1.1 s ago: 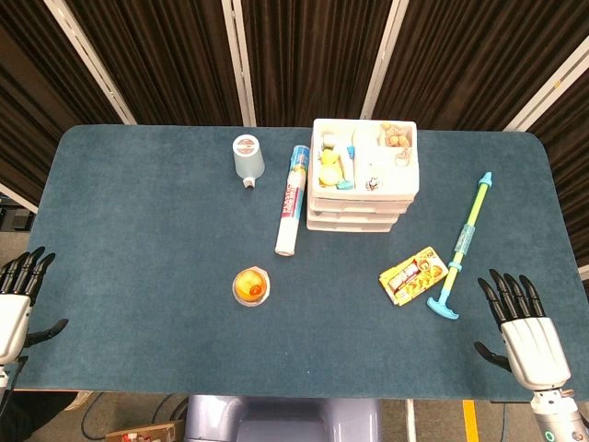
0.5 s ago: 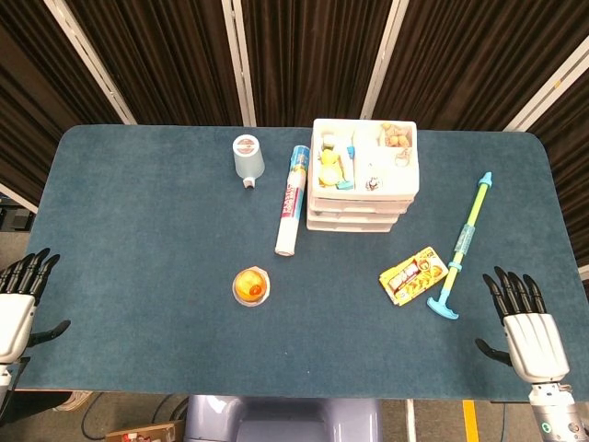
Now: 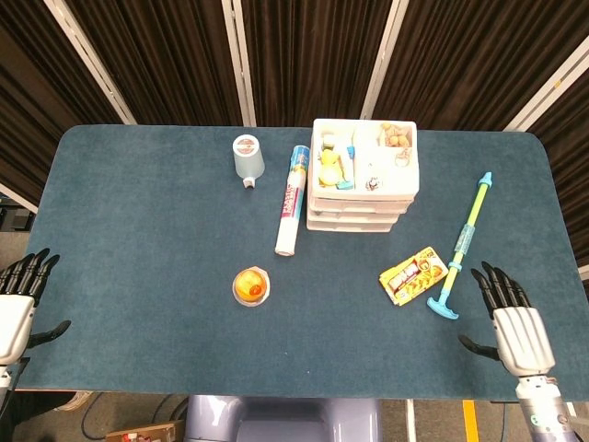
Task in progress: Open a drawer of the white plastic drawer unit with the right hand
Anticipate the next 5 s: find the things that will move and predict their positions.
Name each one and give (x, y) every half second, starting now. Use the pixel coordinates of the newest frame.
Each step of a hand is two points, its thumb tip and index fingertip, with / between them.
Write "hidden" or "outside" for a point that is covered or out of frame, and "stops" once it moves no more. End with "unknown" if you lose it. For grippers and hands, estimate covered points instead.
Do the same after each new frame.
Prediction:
right robot hand: (459, 336)/(472, 270) (417, 281)/(424, 233) (373, 263)/(373, 225) (354, 243)/(356, 208) (347, 243)/(351, 210) (349, 234)/(345, 210) (349, 238)/(340, 219) (358, 243)/(354, 214) (369, 241)/(365, 212) (376, 233)/(368, 218) (368, 228)/(359, 220)

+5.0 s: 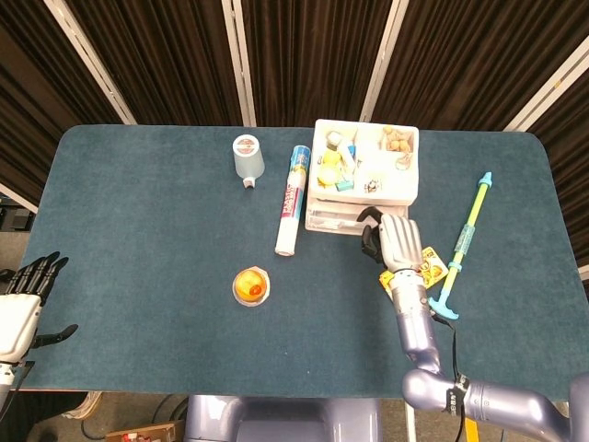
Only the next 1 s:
translucent plastic drawer: (360, 191) (360, 203) (362, 220)
right robot hand: (367, 227)/(358, 220) (369, 237)/(361, 230) (375, 248)/(365, 245)

